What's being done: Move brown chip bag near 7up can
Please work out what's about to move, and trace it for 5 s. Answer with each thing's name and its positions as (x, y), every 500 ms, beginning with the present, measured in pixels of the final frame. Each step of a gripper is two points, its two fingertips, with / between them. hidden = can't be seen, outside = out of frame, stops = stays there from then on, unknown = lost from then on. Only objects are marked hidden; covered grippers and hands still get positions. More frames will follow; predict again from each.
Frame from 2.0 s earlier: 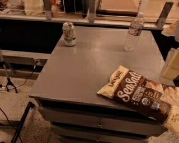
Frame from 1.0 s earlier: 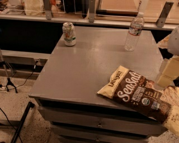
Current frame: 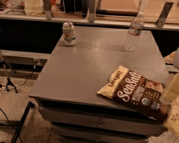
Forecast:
brown chip bag: (147, 97) (147, 97) (147, 97) (147, 97) (147, 97) (147, 96) (149, 95) (149, 94) (148, 93) (147, 91) (147, 90)
robot gripper with yellow fingers: (164, 101)/(164, 59) (164, 105)/(163, 63) (161, 109)/(161, 67) (152, 113)/(153, 71) (150, 114)/(152, 72) (153, 113)/(156, 72) (157, 113)/(162, 72) (159, 112)/(164, 76) (157, 107)/(162, 82) (157, 104)/(161, 85) (156, 103)/(161, 86)

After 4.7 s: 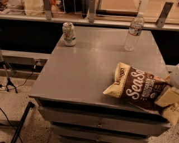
brown chip bag: (147, 90) (147, 90) (147, 89) (146, 81) (144, 70) (138, 64) (131, 60) (121, 56) (113, 53) (108, 51) (102, 50)
robot gripper with yellow fingers: (156, 103)/(161, 86) (156, 103)/(161, 86) (156, 103)/(161, 86) (155, 91)/(160, 75) (154, 80)/(158, 66) (147, 75)/(152, 61) (139, 70)/(144, 57) (129, 65)/(133, 52) (121, 60)/(126, 48) (115, 58)/(120, 46) (109, 56)/(114, 44)

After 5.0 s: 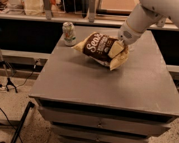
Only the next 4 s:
brown chip bag: (102, 50) (97, 48) (92, 46) (89, 45) (88, 45) (89, 47) (89, 48) stops
robot gripper with yellow fingers: (109, 56)/(114, 44) (104, 54)/(109, 43) (99, 51)/(103, 41) (96, 50)/(100, 40) (95, 51)/(99, 40) (93, 53)/(100, 37) (90, 55)/(100, 34) (93, 53)/(103, 32) (96, 49)/(107, 29)

